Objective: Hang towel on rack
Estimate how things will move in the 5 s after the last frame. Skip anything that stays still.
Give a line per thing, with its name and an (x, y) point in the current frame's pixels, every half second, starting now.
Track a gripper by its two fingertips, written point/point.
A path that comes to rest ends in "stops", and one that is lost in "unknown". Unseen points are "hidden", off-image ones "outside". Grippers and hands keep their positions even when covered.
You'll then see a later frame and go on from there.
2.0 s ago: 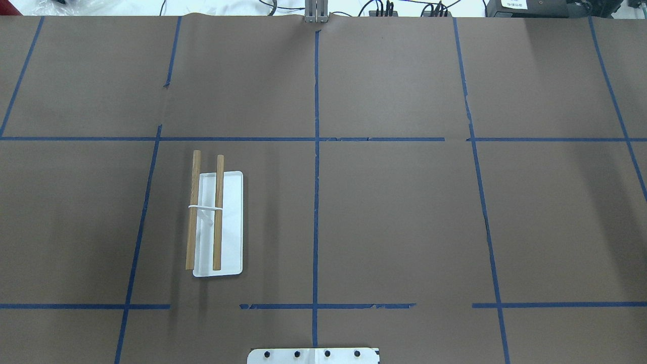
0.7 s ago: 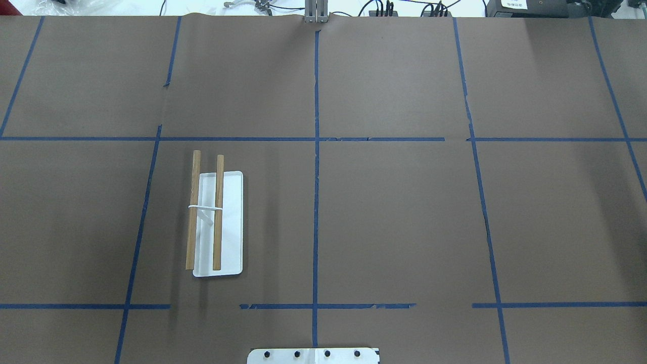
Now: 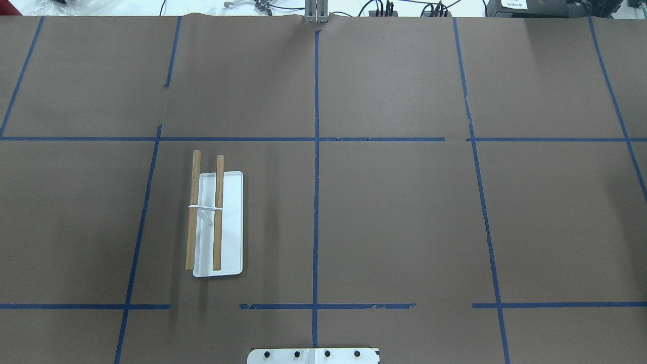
purple towel: hidden hidden hidden hidden hidden hidden (578, 156) (484, 150) (418, 166) (356, 181) (343, 188)
robot's left gripper: outside outside outside outside outside outside outside outside (61, 91)/(94, 71) (141, 106)/(175, 80) (210, 144)/(246, 115)
robot's right gripper: outside outside outside outside outside outside (610, 120)/(610, 121) (512, 103)/(513, 103) (428, 112)/(429, 112) (368, 142)/(369, 143) (343, 156)/(344, 156)

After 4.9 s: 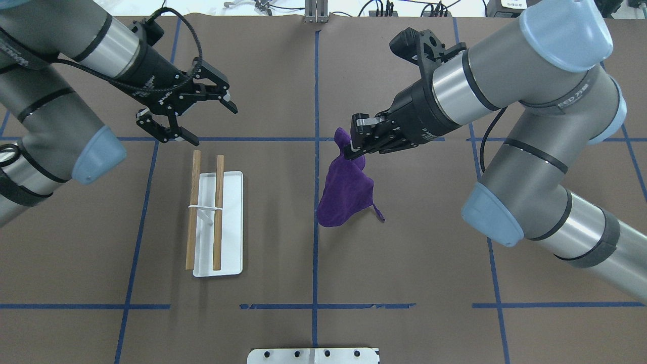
purple towel: (345, 187) (338, 193) (332, 198) (331, 198) (336, 200) (331, 200) (331, 199) (308, 208) (249, 208) (191, 207) (203, 210)
robot's left gripper: (198, 139)/(233, 110) (253, 152)/(288, 121) (287, 151)/(318, 117) (312, 167)/(341, 135) (326, 172)/(345, 152) (338, 164)/(338, 163) (337, 160)/(338, 159) (293, 175)/(294, 174) (194, 184)/(194, 183) (118, 174)/(119, 173) (103, 183)/(105, 182)
robot's right gripper: (347, 154)/(348, 154) (336, 160)/(336, 160) (332, 165)/(333, 166) (332, 166)/(332, 166) (332, 166)/(332, 166) (333, 167)/(333, 167) (338, 164)/(346, 165) (379, 164)/(412, 168) (431, 160)/(466, 166) (464, 163)/(498, 165) (470, 160)/(504, 162)

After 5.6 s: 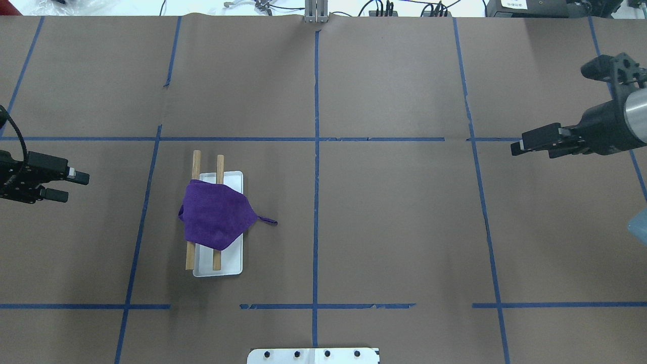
robot's left gripper: (70, 196)/(89, 181) (38, 173)/(61, 166) outside outside outside outside outside outside outside outside outside
robot's right gripper: (514, 150)/(549, 153) (591, 139)/(627, 138) (645, 146)/outside outside outside outside outside outside outside outside outside

